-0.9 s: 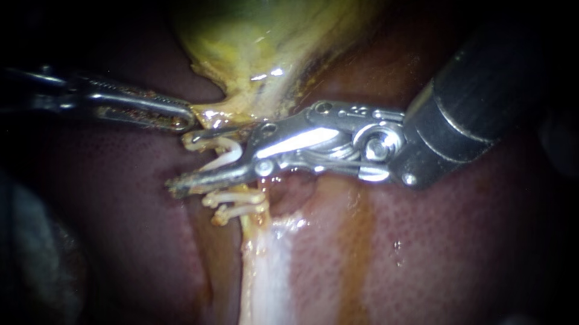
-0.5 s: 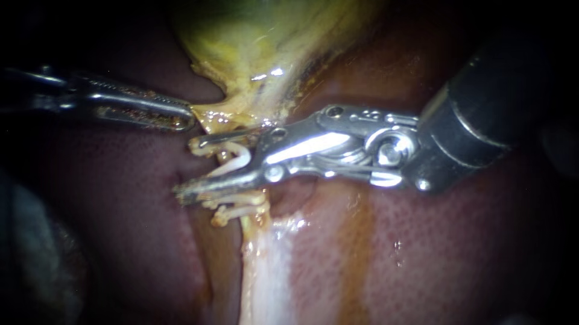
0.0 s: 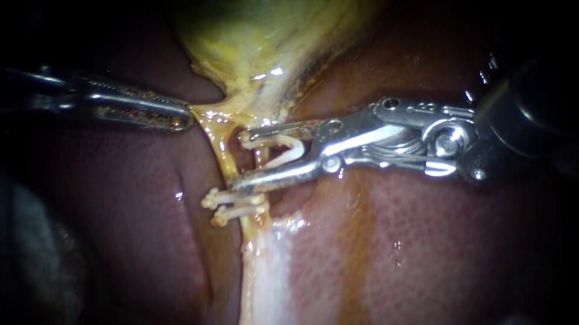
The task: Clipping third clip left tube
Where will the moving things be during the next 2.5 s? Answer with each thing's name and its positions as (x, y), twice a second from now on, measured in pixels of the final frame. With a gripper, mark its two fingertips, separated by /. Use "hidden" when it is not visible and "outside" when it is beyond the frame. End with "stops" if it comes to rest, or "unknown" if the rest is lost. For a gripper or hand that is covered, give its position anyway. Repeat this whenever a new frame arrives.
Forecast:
white surgical clip: (270, 157) (265, 159) (235, 161) (212, 161) (206, 158) (201, 153)
right gripper: (242, 137)/(228, 187) (240, 142)/(227, 185) (210, 143)/(197, 186) (186, 143)/(172, 186) (177, 138)/(162, 181) (171, 141)/(158, 169)

